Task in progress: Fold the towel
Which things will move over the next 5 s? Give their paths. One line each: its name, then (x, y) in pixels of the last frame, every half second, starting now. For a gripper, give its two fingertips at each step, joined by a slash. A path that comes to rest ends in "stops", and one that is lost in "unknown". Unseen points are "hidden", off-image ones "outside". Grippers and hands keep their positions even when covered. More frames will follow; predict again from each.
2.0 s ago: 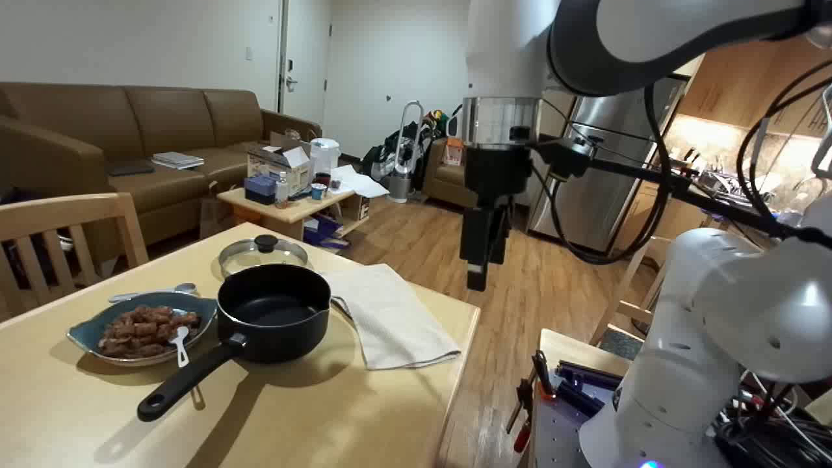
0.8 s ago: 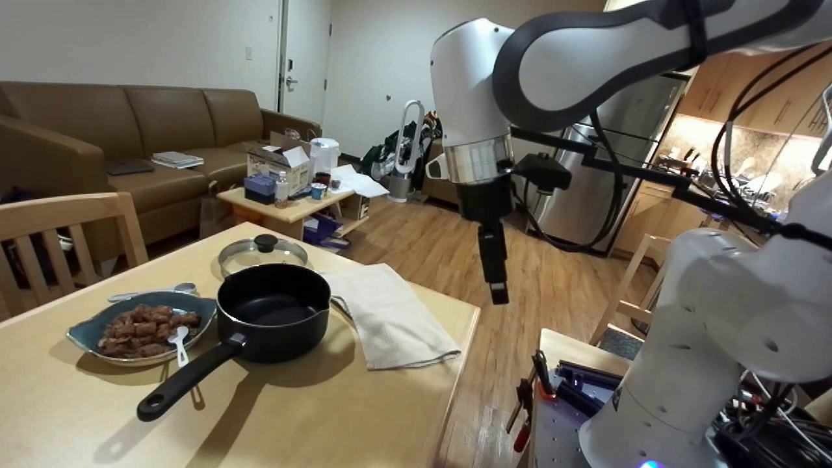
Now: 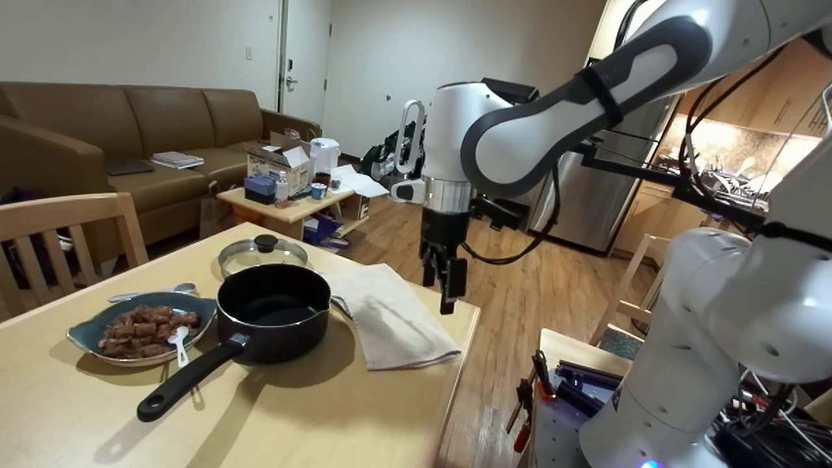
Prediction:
gripper: (430, 286)/(446, 311) (414, 292)/(436, 318) (409, 318)/(432, 343) (401, 320)/(420, 347) (394, 340)/(414, 369) (390, 331)/(410, 362) (384, 334)/(405, 366) (381, 318)/(403, 353) (381, 327)/(405, 363) (382, 317)/(404, 356) (375, 336)/(402, 375)

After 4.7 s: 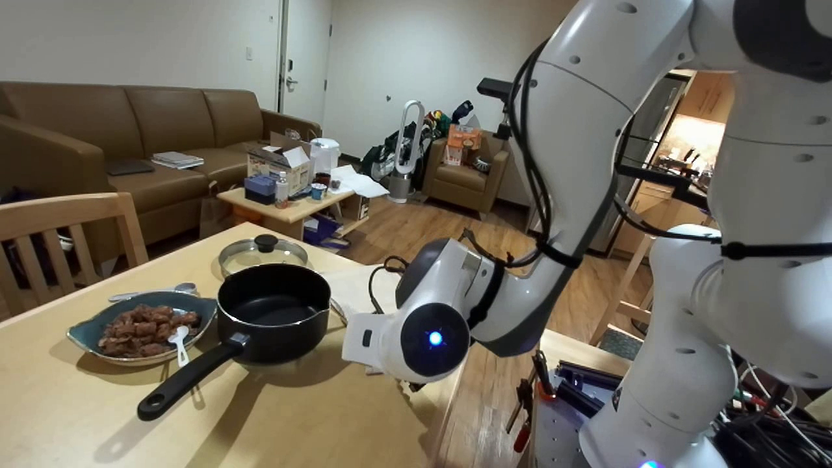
cream cloth towel: (391, 320) (391, 320) (391, 320) (391, 320) (390, 320) (387, 321) (376, 320) (371, 316) (375, 320) (382, 331) (387, 335)
gripper: (376, 330)/(402, 369) (380, 334)/(405, 373) (390, 332)/(414, 371) (398, 337)/(416, 370) (409, 349)/(416, 363) (411, 354)/(413, 359) (381, 354)/(383, 359) (368, 321)/(370, 326) (377, 317)/(379, 321) (403, 368)/(406, 372) (408, 378)/(411, 382)

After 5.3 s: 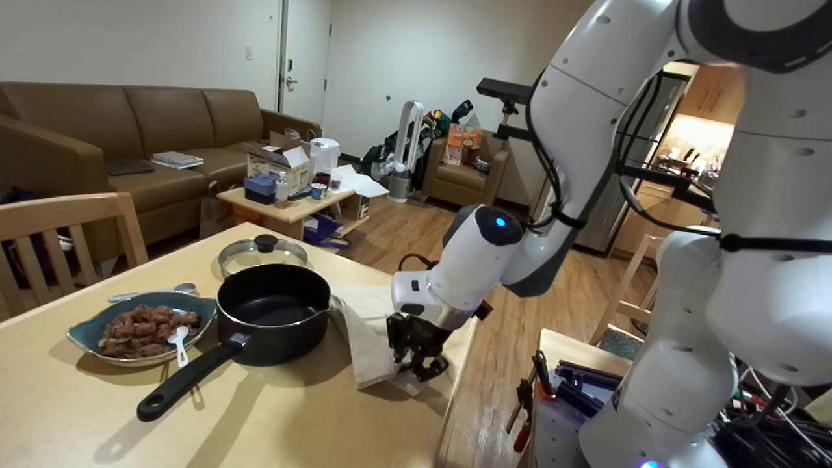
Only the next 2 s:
cream cloth towel: (381, 335) (367, 317) (372, 320) (375, 295) (374, 315)
gripper: (395, 367)/(399, 370) (356, 299)/(359, 303) (361, 290)/(363, 294) (377, 232)/(380, 237) (396, 200)/(396, 200)

